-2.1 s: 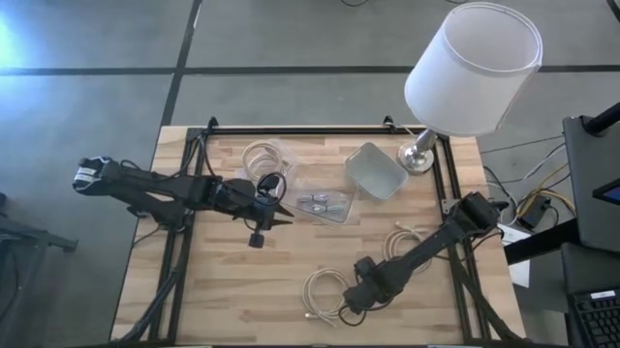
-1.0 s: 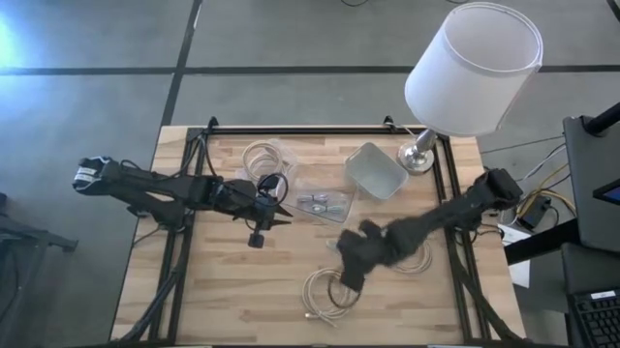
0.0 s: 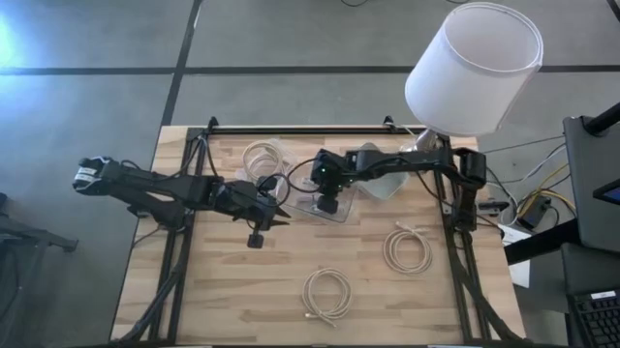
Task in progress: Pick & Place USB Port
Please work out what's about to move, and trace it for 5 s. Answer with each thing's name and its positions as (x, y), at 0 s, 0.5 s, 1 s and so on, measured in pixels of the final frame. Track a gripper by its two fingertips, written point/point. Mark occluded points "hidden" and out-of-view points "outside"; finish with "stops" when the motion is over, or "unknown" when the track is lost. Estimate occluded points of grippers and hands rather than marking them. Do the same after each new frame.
robot's right gripper: (320, 192)/(320, 190) (319, 194)/(319, 192) (322, 194)/(324, 187) (327, 207)/(329, 199) (354, 236)/(357, 228) (393, 265)/(398, 258) (400, 269)/(405, 263) (394, 276)/(399, 268) (392, 278)/(398, 269) (393, 275)/(400, 266) (392, 273)/(399, 264)

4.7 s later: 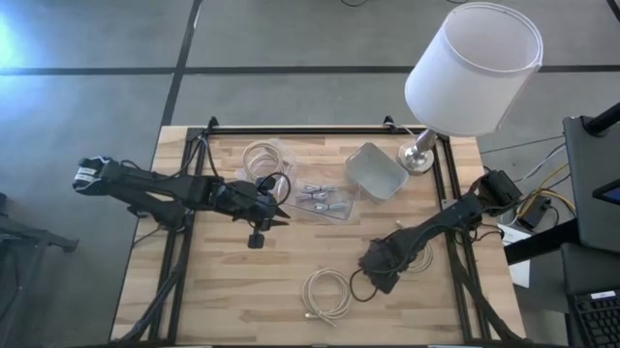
coiled beige cable: (409, 247) (409, 247) (408, 248) (397, 244) (376, 206) (373, 169) (377, 171) (381, 173) stops
robot's right gripper: (393, 276)/(399, 267) (397, 270)/(403, 261) (398, 270)/(402, 263) (385, 270)/(386, 269) (363, 226)/(363, 225) (365, 182)/(366, 181) (371, 178)/(372, 177) (373, 181)/(378, 177) (361, 176)/(368, 171) (347, 204)/(352, 196) (336, 247)/(340, 238)

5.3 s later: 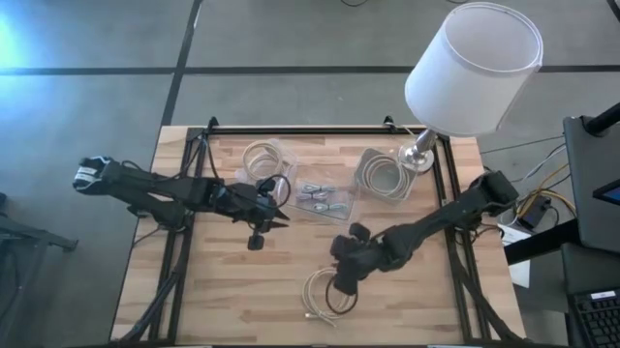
coiled beige cable: (385, 176) (385, 176) (385, 176) (385, 176) (385, 176) (385, 176) (384, 176) (374, 177) (365, 178) (362, 178) (360, 178)
coiled beige cable: (327, 295) (327, 295) (327, 295) (339, 280) (361, 230) (377, 184) (387, 171) (384, 169) (380, 172) (378, 178) (376, 180)
grey plastic container: (384, 176) (384, 176) (384, 176) (384, 176) (384, 176) (384, 176) (383, 175) (377, 178) (371, 180) stops
robot's left gripper: (289, 218)/(288, 223) (286, 234)/(285, 239) stops
robot's right gripper: (333, 264)/(336, 255) (336, 278)/(339, 270) (336, 279)/(338, 272) (343, 266)/(343, 266) (376, 217)/(376, 217) (396, 170)/(396, 170) (411, 157)/(412, 156) (394, 161)/(394, 161) (391, 154)/(392, 154) (389, 167)/(389, 167) (385, 168)/(388, 166)

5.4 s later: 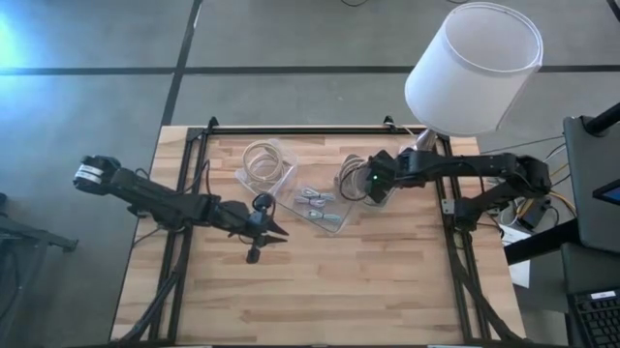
robot's left gripper: (288, 234)/(287, 239) (272, 205)/(272, 210) (244, 192)/(245, 197) (238, 194)/(238, 199) (242, 202)/(243, 206) stops
robot's right gripper: (382, 178)/(387, 173) (377, 175)/(380, 169) (370, 198)/(369, 191) (380, 195)/(381, 189) (384, 198)/(384, 193) stops

